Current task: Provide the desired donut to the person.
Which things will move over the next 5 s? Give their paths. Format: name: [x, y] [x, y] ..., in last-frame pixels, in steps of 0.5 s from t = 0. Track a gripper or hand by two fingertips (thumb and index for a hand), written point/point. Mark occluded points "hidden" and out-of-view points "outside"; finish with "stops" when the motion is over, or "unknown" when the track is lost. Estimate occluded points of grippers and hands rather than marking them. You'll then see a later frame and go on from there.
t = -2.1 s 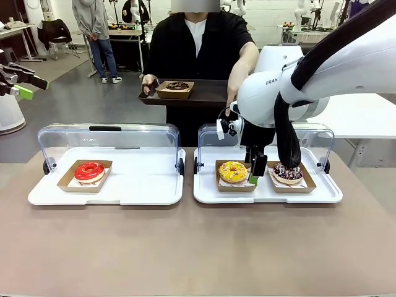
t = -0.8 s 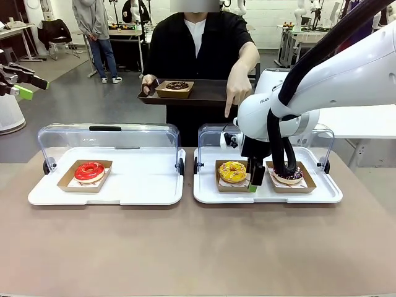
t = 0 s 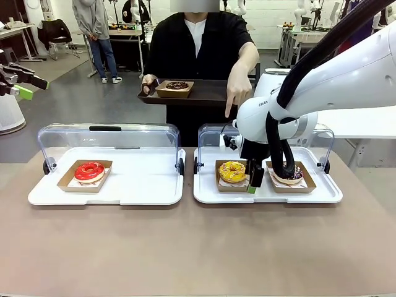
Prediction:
yellow donut in paper box: [235, 175] [235, 175] [235, 175] [235, 175] [235, 175] [236, 176] [237, 172] [239, 163] [240, 132] [238, 118] [237, 116]
chocolate donut in paper box: [175, 89] [175, 89] [176, 90] [176, 89] [176, 89] [176, 89] [175, 89] [174, 89] [177, 92] [175, 93] [171, 99]
dark serving tray: [189, 92] [189, 93] [189, 93] [189, 93] [189, 92] [189, 92] [189, 92] [188, 92] [191, 95] [190, 96] [190, 102]
hand on the left: [150, 84]/[147, 93] [151, 84]/[148, 93] [151, 84]/[148, 93] [151, 84]/[148, 93] [151, 83]/[148, 93] [151, 83]/[148, 93] [151, 83]/[148, 93] [150, 84]/[147, 93] [151, 86]/[149, 96] [147, 87]/[145, 97] [140, 93]/[138, 104]
hand on the right: [235, 101]/[227, 117] [236, 102]/[227, 117] [236, 102]/[228, 117] [236, 101]/[228, 116] [236, 101]/[228, 115] [236, 100]/[228, 114] [236, 100]/[228, 114] outside [239, 88]/[240, 99] [239, 86]/[240, 100] [241, 90]/[242, 104]
robot's right gripper: [248, 175]/[250, 193] [248, 179]/[250, 196] [247, 183]/[249, 195] [247, 190]/[248, 191] [247, 190]/[247, 191] [248, 190]/[248, 190] [255, 180]/[255, 180] [262, 170]/[262, 170] [261, 139]/[261, 140] [254, 123]/[254, 123] [252, 122]/[252, 122]

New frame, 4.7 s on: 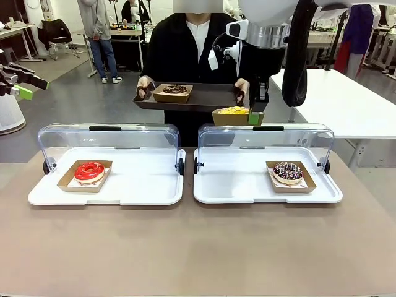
yellow donut in paper box: [237, 116] [238, 116] [238, 116] [236, 115] [231, 111] [220, 103] [213, 99] [214, 101] stops
chocolate donut in paper box: [173, 93] [170, 103] [170, 110] [170, 107] [169, 106] [168, 105] [167, 104] [166, 104] stops
dark serving tray: [189, 97] [191, 106] [191, 112] [190, 110] [189, 109] [188, 108] [187, 108] [187, 107] [186, 107] stops
hand on the left: [144, 87]/[142, 97] [137, 97]/[136, 108] [135, 100]/[134, 114] [134, 98]/[133, 112] [133, 96]/[132, 111] [131, 96]/[131, 110] [130, 95]/[130, 110] stops
hand on the right: [238, 85]/[239, 101] [243, 93]/[244, 106] [247, 95]/[248, 110] [246, 93]/[247, 108] [246, 92]/[247, 108] [248, 93]/[248, 110] [248, 94]/[248, 111] [247, 94]/[247, 111] [245, 93]/[246, 110] stops
robot's right gripper: [252, 122]/[252, 123] [253, 122]/[253, 122] [253, 122]/[253, 122] [253, 122]/[253, 122] [244, 111]/[244, 111] [231, 100]/[231, 100] [226, 103]/[226, 103] [229, 107]/[229, 108] [227, 107]/[228, 113] [226, 107]/[227, 113] [226, 100]/[227, 111]

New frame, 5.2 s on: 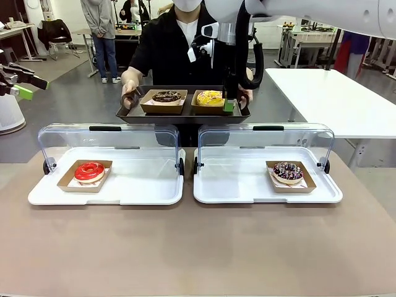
yellow donut in paper box: [212, 101] [212, 102] [212, 103] [218, 96] [235, 91] [259, 89] [281, 85] [291, 87] [312, 90] [322, 95] [329, 98]
chocolate donut in paper box: [164, 101] [164, 102] [163, 103] [171, 97] [196, 93] [231, 95] [266, 92] [293, 96] [324, 99] [334, 104] [340, 108]
dark serving tray: [184, 104] [183, 105] [183, 105] [191, 100] [213, 96] [242, 96] [271, 93] [291, 95] [321, 98] [330, 103] [335, 107]
hand on the left: [129, 92]/[129, 107] [128, 93]/[128, 108] [126, 94]/[127, 109] [133, 90]/[134, 103] [159, 89]/[161, 100] [199, 94]/[202, 105] [241, 95]/[245, 104] [280, 103]/[282, 109] [324, 110]/[321, 115] [336, 115]/[333, 121] [340, 120]/[345, 127]
hand on the right: [243, 91]/[243, 107] [243, 91]/[242, 107] [243, 91]/[241, 107] [243, 87]/[244, 100] [250, 82]/[256, 93] [259, 80]/[269, 84] [269, 77]/[277, 82] [276, 79]/[279, 83] [293, 84]/[297, 87] [301, 87]/[304, 91] [306, 89]/[312, 92]
robot's right gripper: [226, 100]/[227, 111] [228, 94]/[230, 106] [256, 81]/[262, 95] [266, 81]/[273, 96] [264, 81]/[271, 95] [265, 81]/[271, 96] [265, 81]/[271, 96] [301, 67]/[307, 77] [343, 65]/[354, 76] [364, 74]/[378, 86] [362, 77]/[380, 89]

